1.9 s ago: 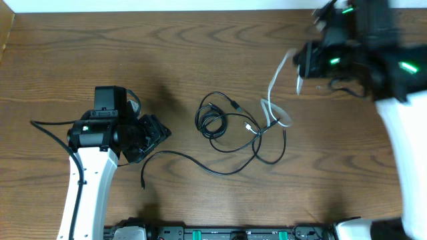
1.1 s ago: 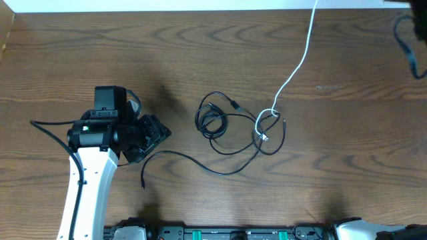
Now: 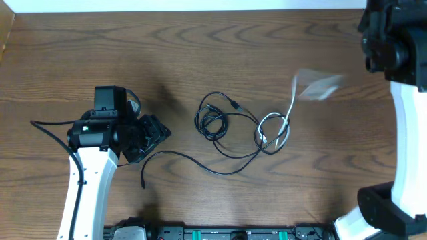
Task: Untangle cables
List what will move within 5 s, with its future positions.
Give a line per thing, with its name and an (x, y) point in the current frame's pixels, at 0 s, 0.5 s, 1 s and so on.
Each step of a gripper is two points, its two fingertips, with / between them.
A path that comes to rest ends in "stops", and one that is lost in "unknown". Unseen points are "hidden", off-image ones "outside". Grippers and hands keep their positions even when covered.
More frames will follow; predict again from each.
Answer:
white cable: (290, 111) (275, 126) (275, 126) (275, 126) (275, 126) (275, 126) (275, 127) (276, 126) (276, 101) (290, 37) hidden
thin coiled black cable: (231, 129) (231, 129) (231, 129) (231, 129) (231, 129) (231, 129) (231, 129) (231, 129) (231, 123) (235, 103) (246, 112)
robot's right gripper: (405, 12)/(407, 13) (354, 50)/(380, 58) (268, 85)/(296, 85) (242, 120)/(257, 116) (246, 140)/(255, 136) (247, 136)/(254, 132) (245, 132)/(251, 129) (250, 137)/(250, 137) (245, 70)/(245, 70) outside outside

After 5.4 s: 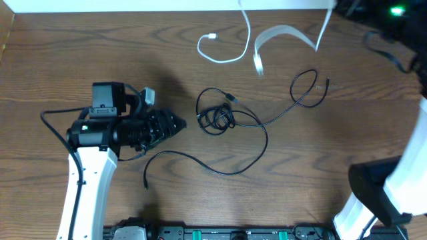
white cable: (264, 35) (266, 72) (209, 90) (174, 101) (168, 103) (169, 101) (170, 100) (119, 88) (104, 113) (31, 123) hidden
robot's left gripper: (171, 131)/(185, 122) (160, 103)/(177, 98) (143, 97)/(146, 76) (157, 86)/(146, 60) (157, 84)/(147, 62) (155, 78)/(149, 64) (146, 69)/(145, 68) (112, 54)/(113, 53) (59, 63)/(60, 62) outside outside
robot's right gripper: outside (232, 31)/(232, 31) (194, 56)/(194, 56) (162, 69)/(162, 69) (156, 67)/(156, 67) (161, 60)/(161, 60) (162, 61)/(162, 61) (173, 74)/(205, 50) (183, 87)/(215, 64) (186, 96)/(219, 73) (168, 119)/(198, 91)

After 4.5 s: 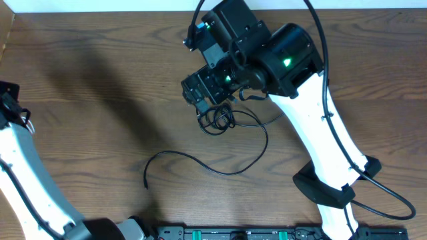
white cable: (25, 123) hidden hidden (11, 122) (15, 124) (1, 161) (10, 138) (16, 124) (8, 143) (5, 152) (4, 156)
robot's right gripper: (186, 97)/(218, 74) (168, 121)/(198, 92) (165, 125)/(194, 96) (165, 125)/(194, 96) (165, 125)/(194, 96) (165, 125)/(194, 96) (165, 125)/(194, 96) (165, 126)/(194, 96) (166, 128)/(195, 98) (166, 128)/(195, 99) (171, 120)/(202, 93)

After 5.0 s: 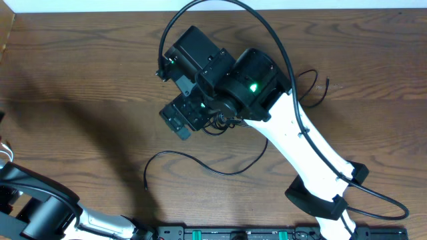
thick black USB cable: (216, 137) (216, 137) (216, 137) (216, 137) (216, 137) (216, 137) (216, 137) (216, 137) (217, 137) (209, 129) (206, 115)
robot's left gripper: outside (83, 82)/(94, 70) (159, 103)/(182, 89) (190, 124)/(221, 114) (197, 113)/(222, 96) (213, 128)/(227, 108) (206, 125)/(215, 104) (210, 133)/(216, 115) (213, 123)/(214, 120) (212, 96)/(212, 95) (203, 75)/(205, 75)
robot's right gripper: (171, 120)/(202, 93) (216, 73)/(253, 60) (287, 110)/(333, 97) (301, 118)/(347, 114) (288, 110)/(330, 108) (284, 107)/(325, 106) (283, 110)/(323, 109) (282, 110)/(323, 108) (282, 110)/(323, 108) (281, 108)/(321, 107) (274, 105)/(313, 105)

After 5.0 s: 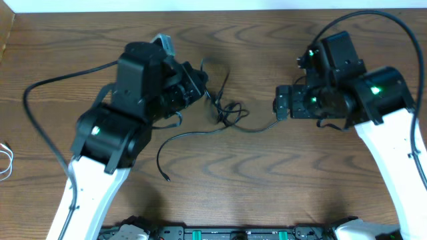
thick black USB cable: (206, 115) (197, 108) (194, 99) (192, 90) (192, 86) (195, 89) (199, 91) (205, 95) (207, 95) (208, 95) (207, 99)
thin coiled black cable: (250, 111) (237, 116) (234, 116) (231, 116) (229, 115) (228, 119) (227, 123) stops
robot's left gripper: (203, 75)/(205, 75) (182, 78)/(183, 77) (176, 57)/(177, 56) (170, 53)/(171, 52) (161, 50)/(162, 49) (160, 57)/(161, 56) (158, 59)/(158, 57) (175, 63)/(176, 63) (183, 64)/(184, 63) (182, 61)/(183, 61) (181, 65)/(184, 64)
robot's right gripper: (274, 105)/(313, 105) (246, 111)/(280, 106) (217, 129)/(245, 110) (213, 117)/(236, 98) (219, 102)/(224, 98) (225, 90)/(225, 90) (223, 81)/(258, 78) (213, 74)/(244, 87) (222, 79)/(240, 89) (218, 86)/(232, 95) (224, 89)/(224, 89)

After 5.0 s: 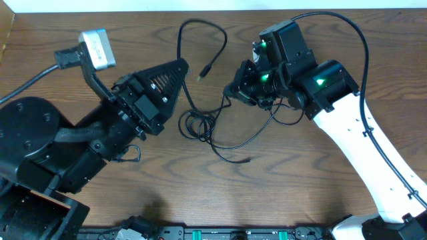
thick black USB cable: (207, 99) (235, 129) (235, 129) (235, 129) (234, 122) (234, 110) (257, 98) (316, 83) (272, 70) (257, 85) (249, 90)
robot's left gripper: (181, 65)/(184, 64) (161, 73)/(163, 71) (164, 103)/(178, 96) (154, 117)/(178, 105) (140, 117)/(166, 102) (139, 118)/(166, 103) (139, 118)/(166, 103) (140, 118)/(167, 103) (179, 90)/(210, 86) (196, 66)/(223, 65) (226, 65)/(250, 73)
robot's right gripper: (224, 89)/(224, 89) (237, 83)/(237, 83) (261, 88)/(277, 92) (254, 99)/(283, 98) (252, 110)/(265, 107) (260, 113)/(260, 113) (268, 27)/(268, 27) outside outside (265, 17)/(265, 17) (247, 36)/(247, 36)

